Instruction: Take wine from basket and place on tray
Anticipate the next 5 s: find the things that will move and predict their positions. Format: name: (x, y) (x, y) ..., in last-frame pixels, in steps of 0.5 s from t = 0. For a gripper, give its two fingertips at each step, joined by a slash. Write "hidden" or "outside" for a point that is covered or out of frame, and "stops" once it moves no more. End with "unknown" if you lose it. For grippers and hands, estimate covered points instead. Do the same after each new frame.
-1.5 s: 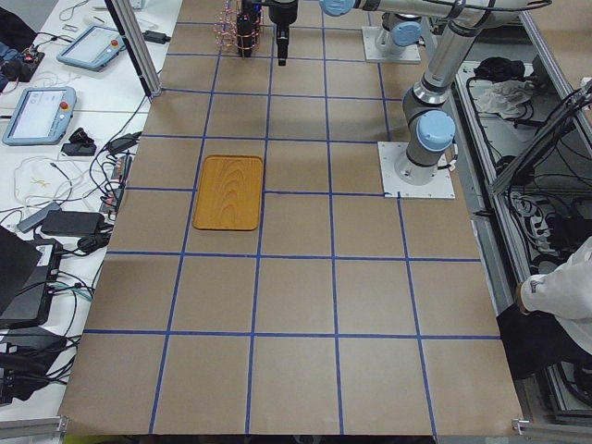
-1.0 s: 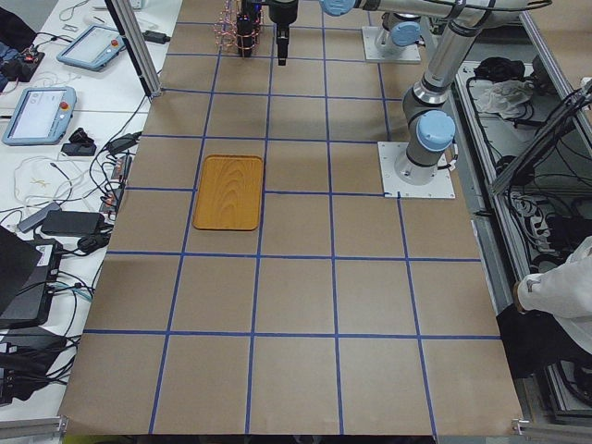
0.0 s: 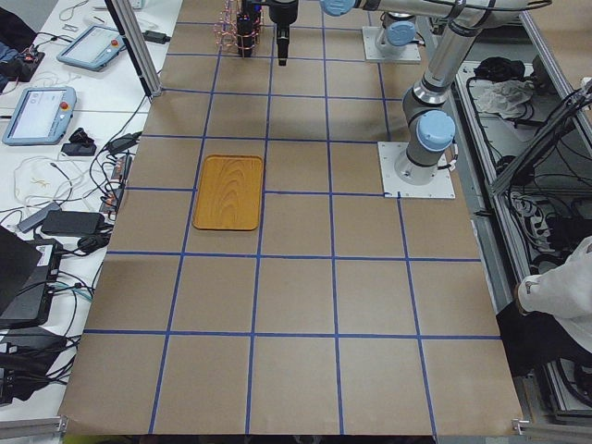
dark wine bottle: (249, 22) (249, 22) (249, 22) (249, 22) (249, 22) (249, 22) (249, 22) (249, 22) (249, 22) (247, 11) (250, 6)

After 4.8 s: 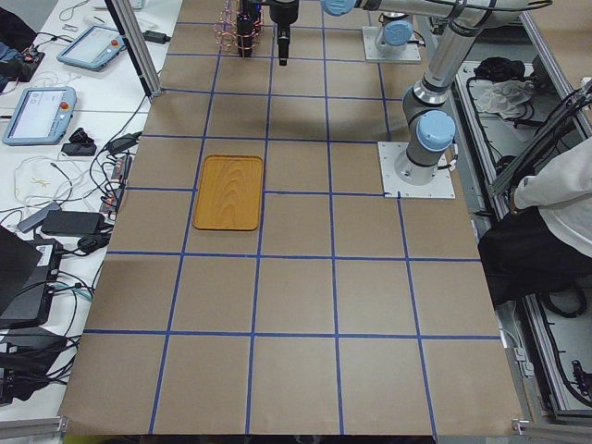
dark wine bottle: (246, 4) (256, 9) (267, 14) (277, 20) (283, 43) (288, 69) (293, 86) (298, 87) stops
robot's right gripper: outside outside outside outside (285, 27)/(288, 21) (289, 56)/(291, 50) (296, 65)/(298, 60) (301, 68)/(304, 62) (301, 69)/(304, 61) (285, 49)/(289, 33) outside

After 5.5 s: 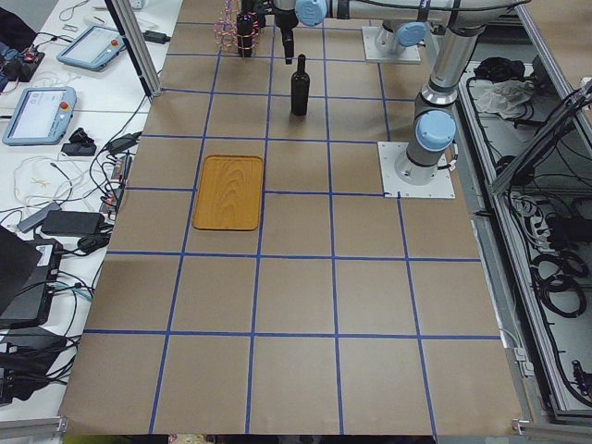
dark wine bottle: (300, 89) (300, 89) (300, 89) (300, 89) (299, 88) (277, 104) (248, 124) (227, 142) (231, 154) (235, 165) (236, 168)
robot's left gripper: (289, 64)/(287, 46) (292, 69)/(290, 52) (298, 72)/(297, 55) (301, 73)/(299, 57) (301, 70)/(300, 64) (286, 66)/(286, 60) (247, 90)/(249, 83) (226, 132)/(228, 125) (225, 148)/(227, 140) (227, 154)/(230, 141) (226, 144)/(230, 123)

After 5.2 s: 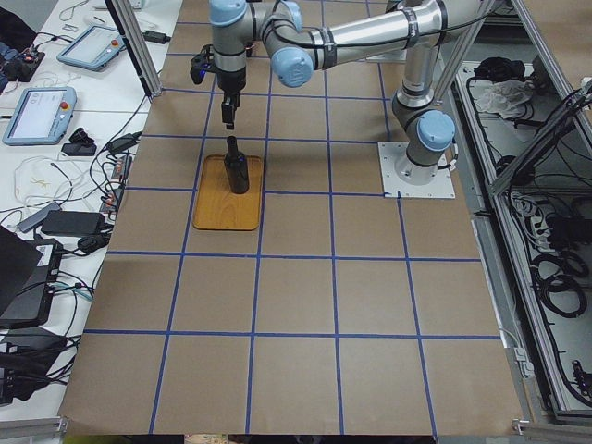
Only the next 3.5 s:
robot's left gripper: (231, 128)/(236, 107) (259, 84)/(262, 64) (280, 76)/(281, 56) (280, 74)/(279, 54) (279, 73)/(278, 53) (273, 73)/(273, 53) stops

